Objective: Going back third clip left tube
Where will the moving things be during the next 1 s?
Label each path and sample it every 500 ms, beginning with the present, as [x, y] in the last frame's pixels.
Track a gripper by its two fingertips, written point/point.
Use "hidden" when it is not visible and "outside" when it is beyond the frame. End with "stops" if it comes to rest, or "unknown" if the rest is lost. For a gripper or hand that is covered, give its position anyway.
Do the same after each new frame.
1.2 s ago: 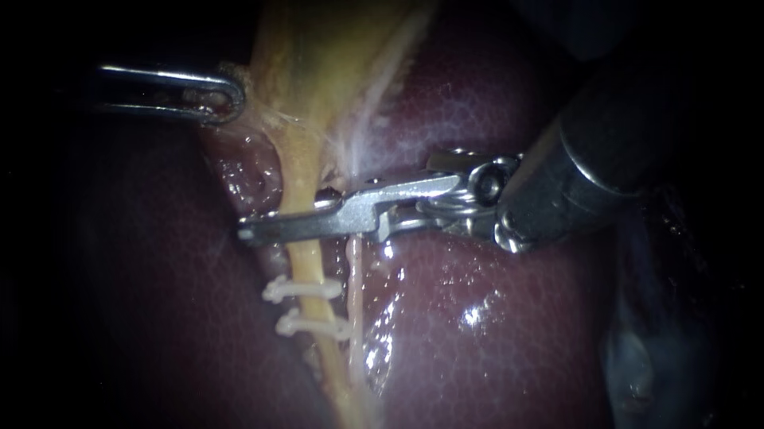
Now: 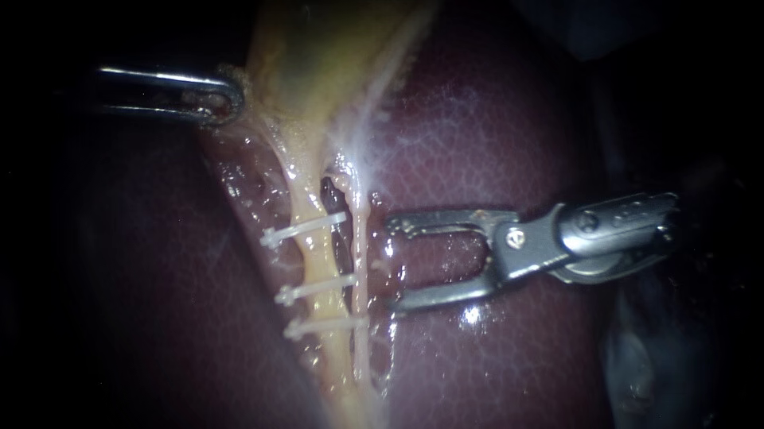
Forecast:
right gripper: [388, 225]/[392, 306] [427, 217]/[426, 302] [460, 209]/[455, 293]

